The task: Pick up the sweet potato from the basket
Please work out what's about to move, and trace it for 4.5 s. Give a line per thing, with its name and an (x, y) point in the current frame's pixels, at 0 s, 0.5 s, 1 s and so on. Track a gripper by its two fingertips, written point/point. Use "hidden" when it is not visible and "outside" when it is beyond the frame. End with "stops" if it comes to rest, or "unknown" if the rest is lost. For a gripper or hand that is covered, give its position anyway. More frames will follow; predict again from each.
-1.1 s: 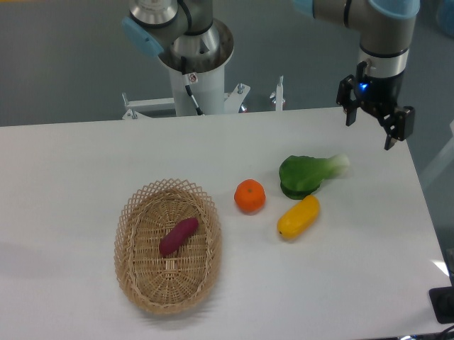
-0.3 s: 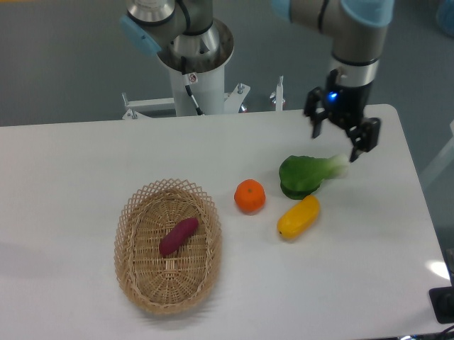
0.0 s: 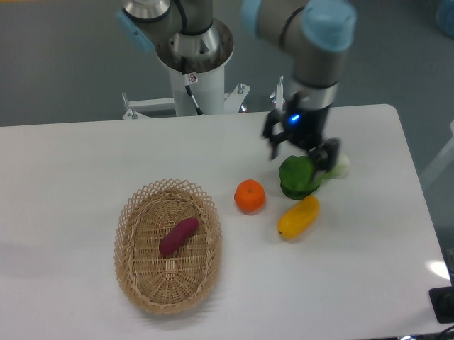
purple sweet potato: (178, 237) (178, 237) (178, 237) (178, 237) (178, 237) (178, 240) (179, 243) (194, 249) (251, 247) (311, 212)
gripper: (311, 178)/(274, 158) (227, 212)/(189, 194) (191, 233)/(157, 214) (191, 244)/(159, 226) (192, 245)/(160, 228) (183, 243)/(168, 235) (182, 243)/(170, 237) (199, 250)/(185, 243) (263, 249)/(246, 244) (321, 212)/(304, 206)

